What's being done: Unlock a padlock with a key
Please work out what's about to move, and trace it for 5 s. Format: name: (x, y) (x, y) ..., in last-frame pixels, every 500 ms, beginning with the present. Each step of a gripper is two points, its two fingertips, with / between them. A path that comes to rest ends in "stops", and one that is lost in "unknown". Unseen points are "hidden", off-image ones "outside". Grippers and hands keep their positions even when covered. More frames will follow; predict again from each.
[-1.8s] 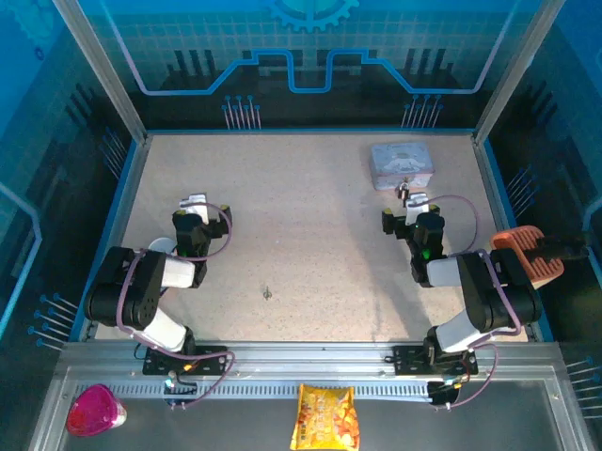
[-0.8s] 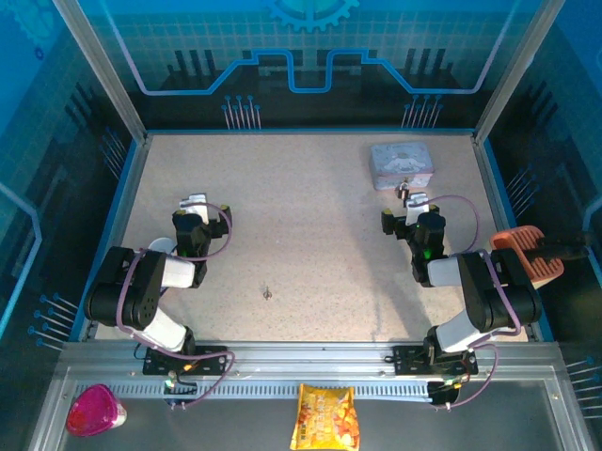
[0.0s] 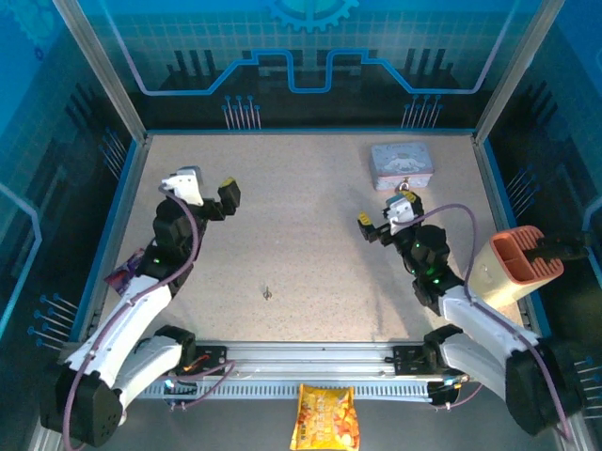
small silver key: (267, 293) (267, 293) (267, 293) (267, 293) hidden hidden hidden hidden (284, 263) (285, 257) (287, 253)
robot's left gripper: (190, 179)/(226, 177) (187, 221)/(216, 207) (230, 245)/(258, 237) (205, 246)/(237, 239) (187, 253)/(219, 246) (183, 253)/(216, 246) (184, 255)/(217, 248) (184, 255)/(217, 248) (198, 252)/(225, 248) (252, 238)/(267, 237) (268, 244)/(282, 239)
robot's right gripper: (366, 209)/(401, 195) (377, 215)/(408, 206) (341, 249)/(371, 246) (295, 278)/(326, 273) (264, 286)/(281, 283) (270, 292)/(274, 291) (268, 292)/(273, 292) (267, 293)/(270, 293) (276, 275)/(276, 275) (289, 256)/(290, 256) (289, 250)/(290, 250)

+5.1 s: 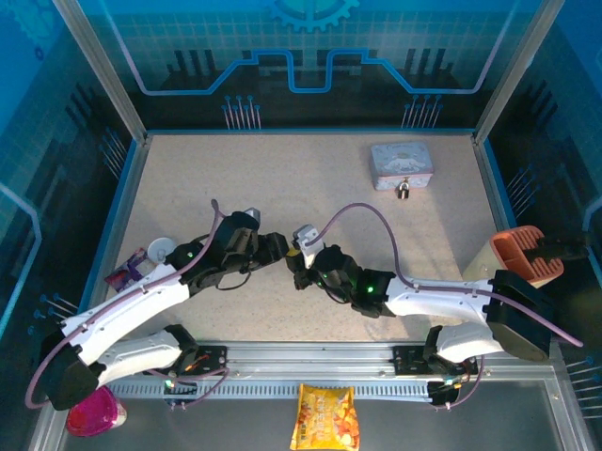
small silver key: (288, 253) (281, 256) (281, 256) (278, 256) (284, 251) (296, 242) (309, 234) stops
robot's left gripper: (270, 246)/(284, 241) (267, 246)/(280, 241) (269, 246)/(276, 243) (271, 245)/(276, 243) (273, 243)/(273, 243) (281, 217)/(281, 217) (308, 218)/(308, 218) (313, 219)/(313, 219) stops
robot's right gripper: (289, 250)/(290, 250) (283, 258)/(283, 258) (282, 258)/(283, 257) (280, 257)/(280, 256) (278, 256)/(280, 254) (303, 243)/(316, 241) (309, 240)/(318, 238) (313, 238)/(321, 232) (315, 240)/(321, 235) stops

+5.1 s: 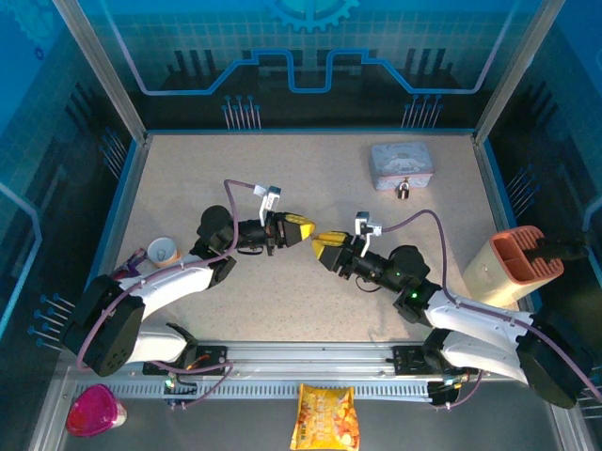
small silver key: (312, 237) (312, 240) (313, 240) (345, 240) (376, 241) (407, 241) (421, 248) (420, 252) stops
robot's left gripper: (314, 220)/(314, 220) (315, 222)/(315, 222) (315, 222)/(315, 222) (305, 195)/(315, 200) (331, 181)/(351, 176) (371, 180)/(392, 176) (391, 196)/(408, 193) (394, 193)/(410, 190) (375, 182)/(397, 178) (365, 170)/(387, 164) (370, 171)/(386, 166)
robot's right gripper: (315, 239)/(319, 235) (314, 240)/(316, 237) (316, 239)/(317, 238) (359, 228)/(359, 228) (403, 238)/(404, 238) (414, 247)/(415, 247) (427, 253)/(428, 253) (427, 258)/(427, 257) stops

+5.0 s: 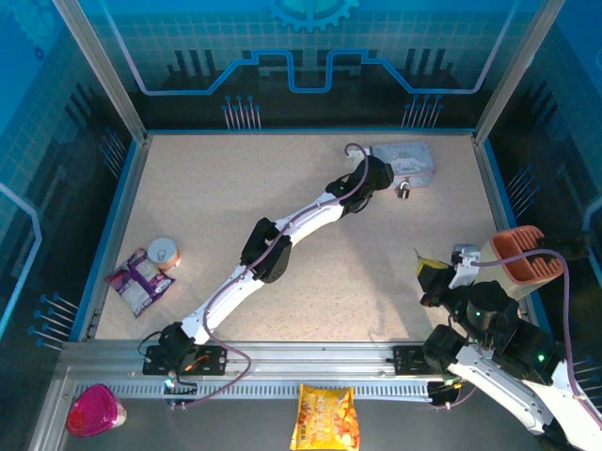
small silver key: (417, 254) (412, 255) (411, 255) (409, 256) (412, 258) (412, 258) (408, 259) (387, 260) (364, 259) (359, 260) (355, 264)
light blue tin box: (403, 165) (394, 170) (385, 177) (376, 183) (376, 183) (373, 183) (351, 186) (309, 202) (291, 225) (303, 233) (303, 233)
robot's left gripper: (370, 171)/(386, 166) (356, 177)/(373, 173) (332, 189)/(350, 186) (359, 202)/(384, 204) (370, 206)/(393, 207) (369, 206)/(383, 206) (346, 204)/(351, 204) (295, 223)/(299, 223) (296, 254)/(300, 253) (306, 262)/(317, 262) (298, 263)/(314, 264)
robot's right gripper: (424, 261)/(424, 261) (419, 261)/(419, 261) (416, 261)/(416, 261) (416, 262)/(416, 262) (419, 265)/(419, 264) (419, 266)/(420, 266) (418, 266)/(418, 266) (393, 266)/(393, 266) (370, 264)/(370, 264) (367, 264)/(367, 264) (364, 266)/(364, 266)

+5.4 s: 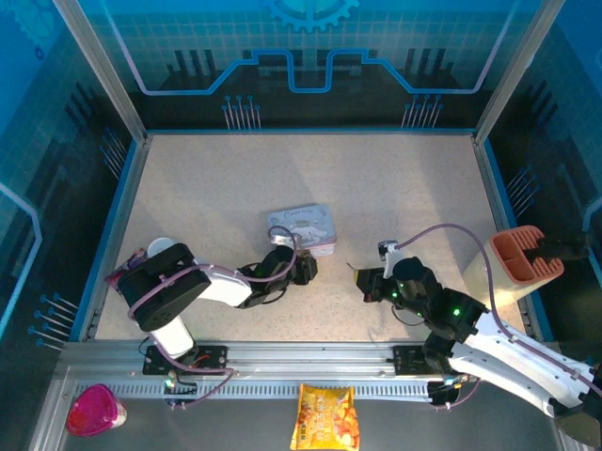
small silver key: (352, 268) (345, 277) (340, 277) (333, 274) (329, 271) stops
light blue tin box: (303, 233) (304, 231) (310, 232) (313, 234) (314, 235) stops
robot's left gripper: (307, 259)/(316, 260) (314, 255)/(316, 255) (321, 256)/(323, 256) stops
robot's right gripper: (358, 272)/(359, 272) (352, 280)/(352, 281) (346, 280)/(346, 280) (338, 277)/(339, 278) (332, 273)/(333, 273) stops

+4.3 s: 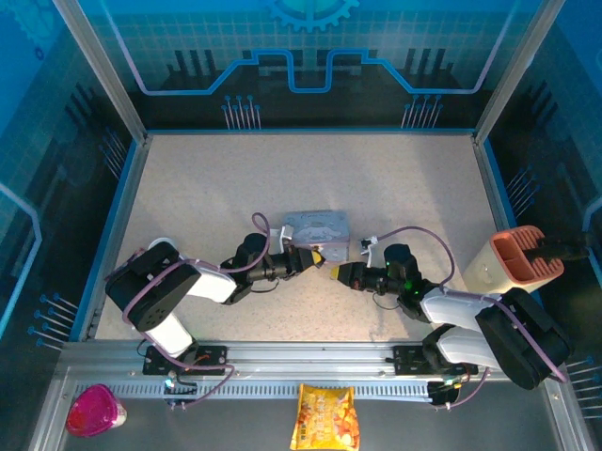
small silver key: (329, 269) (330, 268) (330, 267) (329, 265) (326, 262) (324, 258) (322, 253) (321, 248) (319, 248) (318, 250) (317, 252)
small metal padlock: (321, 256) (321, 256) (321, 255) (319, 253) (317, 251) (314, 249) (314, 248) (312, 247) stops
light blue tin box: (317, 237) (317, 236) (318, 236) (316, 234) (312, 231) (308, 227) (306, 226) stops
robot's left gripper: (320, 255)/(321, 254) (321, 254)/(322, 253) (320, 253)/(321, 253) (320, 253)/(321, 252) (315, 250)/(316, 249) (314, 247)/(315, 246) (314, 247)/(315, 246) (312, 244)/(313, 243) stops
robot's right gripper: (334, 270)/(334, 271) (334, 270)/(334, 271) (334, 269)/(334, 269) (333, 268)/(333, 268) (328, 264)/(329, 264) (328, 260)/(328, 260) (330, 251)/(330, 252) (327, 248)/(327, 248) (325, 248)/(325, 248) (324, 251)/(324, 251) (321, 254)/(321, 254)

